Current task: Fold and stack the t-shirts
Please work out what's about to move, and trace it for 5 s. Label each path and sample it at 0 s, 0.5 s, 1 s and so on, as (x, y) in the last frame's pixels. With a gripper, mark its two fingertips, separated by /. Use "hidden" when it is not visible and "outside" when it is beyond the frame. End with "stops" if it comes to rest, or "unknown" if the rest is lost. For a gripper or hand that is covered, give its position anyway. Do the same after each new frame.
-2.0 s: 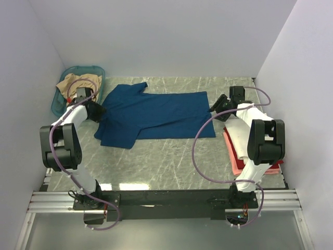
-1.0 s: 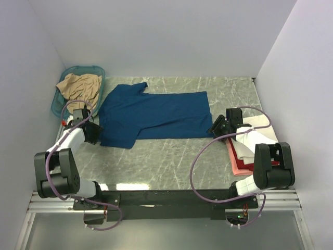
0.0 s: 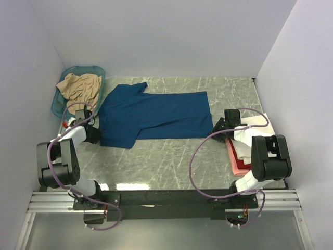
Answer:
dark blue t-shirt: (152, 116) (152, 122) (152, 129) (152, 135) stops
robot's left gripper: (98, 139)/(100, 137) (95, 139)/(95, 139) (92, 152)/(92, 152) (90, 156)/(94, 146) (89, 144)/(95, 134) (87, 130)/(93, 120) (89, 129)/(95, 120) (90, 129)/(96, 120) (93, 131)/(99, 123) (95, 136)/(101, 128) (97, 137)/(102, 129)
robot's right gripper: (209, 134)/(211, 136) (211, 137)/(211, 137) (215, 149)/(215, 149) (206, 147)/(215, 153) (139, 154)/(148, 150) (121, 169)/(126, 162) (121, 169)/(125, 165) (123, 166)/(123, 166) (123, 145)/(123, 145) (123, 142)/(123, 142) (128, 120)/(128, 120)

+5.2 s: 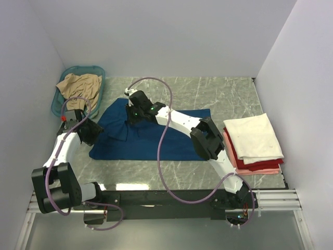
robot's left gripper: (98, 139)/(103, 131) (106, 139)/(113, 131) (115, 131)/(122, 123) (119, 126)/(121, 124) (120, 125)/(122, 122) (123, 129)/(125, 126) (125, 127)/(125, 127) (121, 121)/(121, 121) (117, 122)/(117, 122) (115, 123)/(118, 117) (112, 117)/(116, 109)
robot's right gripper: (128, 121)/(131, 120) (145, 120)/(152, 119) (158, 130)/(165, 129) (164, 135)/(171, 134) (164, 135)/(171, 134) (163, 137)/(170, 136) (162, 136)/(169, 136) (162, 135)/(168, 134) (160, 134)/(167, 133) (152, 130)/(158, 129) (137, 123)/(143, 121)

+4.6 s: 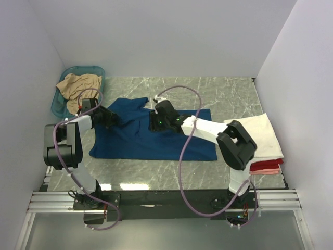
dark blue t-shirt: (152, 132) (152, 132) (152, 132) (152, 132) (152, 132) (152, 132) (152, 132) (152, 132) (152, 135) (152, 141) (152, 144)
robot's left gripper: (115, 122)/(118, 115) (112, 118)/(115, 111) (101, 137)/(103, 133) (98, 152)/(98, 151) (97, 155)/(97, 154) (96, 155)/(97, 154) (93, 137)/(96, 131) (121, 132)/(124, 128) (120, 143)/(123, 139) (117, 155)/(120, 150) (110, 108)/(116, 101)
robot's right gripper: (149, 128)/(156, 127) (136, 122)/(142, 120) (136, 122)/(142, 121) (135, 124)/(140, 123) (139, 123)/(139, 123) (144, 122)/(145, 122) (152, 117)/(162, 117) (190, 139)/(200, 142) (192, 144)/(201, 149) (197, 157)/(205, 163) (176, 115)/(184, 119)

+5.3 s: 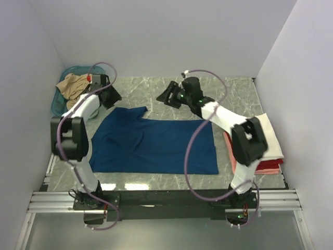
robot's left gripper: (114, 104)/(121, 99) (115, 108)/(122, 104) (114, 111)/(121, 107) (114, 109)/(120, 105) (114, 108)/(120, 105) (114, 105)/(120, 102) (116, 106)/(119, 104) (116, 108)/(116, 108) (114, 112)/(114, 112) (110, 127)/(111, 126) (107, 125)/(114, 119)
robot's right gripper: (157, 99)/(164, 102) (143, 101)/(148, 107) (140, 104)/(144, 110) (141, 107)/(145, 113) (140, 106)/(142, 109) (140, 110)/(140, 110) (141, 112)/(141, 112) (139, 106)/(139, 106) (138, 112)/(138, 112) (135, 132)/(137, 132) (140, 137)/(145, 136)

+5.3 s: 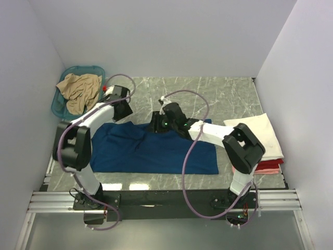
robot's left gripper: (119, 118)/(128, 114) (126, 118)/(135, 116) (126, 122)/(133, 121) (129, 124)/(130, 124) (125, 127)/(125, 127) (119, 149)/(121, 147) (120, 137)/(126, 134) (118, 143)/(127, 139) (120, 145)/(126, 143) (116, 146)/(120, 144) (112, 150)/(114, 149)
robot's right gripper: (147, 129)/(152, 129) (164, 132)/(169, 132) (169, 134)/(174, 134) (170, 134)/(175, 135) (169, 134)/(173, 135) (169, 136)/(173, 136) (149, 132)/(155, 132) (148, 133)/(154, 133) (148, 133)/(153, 133) (147, 135)/(152, 135) (142, 140)/(148, 140)

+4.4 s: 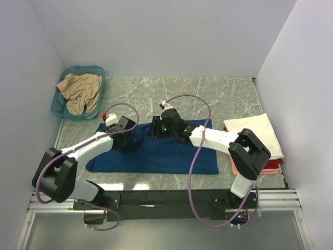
robot's left gripper: (118, 144)/(122, 142) (112, 149)/(115, 147) (112, 156)/(114, 154) (112, 156)/(116, 150) (118, 154)/(124, 145) (123, 156)/(129, 144) (127, 155)/(131, 144) (128, 152)/(131, 142) (126, 143)/(128, 138) (123, 137)/(123, 137) (118, 125)/(118, 125)
robot's right gripper: (147, 134)/(153, 134) (143, 140)/(149, 139) (142, 141)/(147, 141) (138, 146)/(144, 146) (136, 147)/(141, 147) (138, 144)/(138, 144) (138, 141)/(138, 141) (137, 141)/(137, 141) (136, 140)/(136, 140) (137, 140)/(137, 140) (153, 129)/(158, 130)

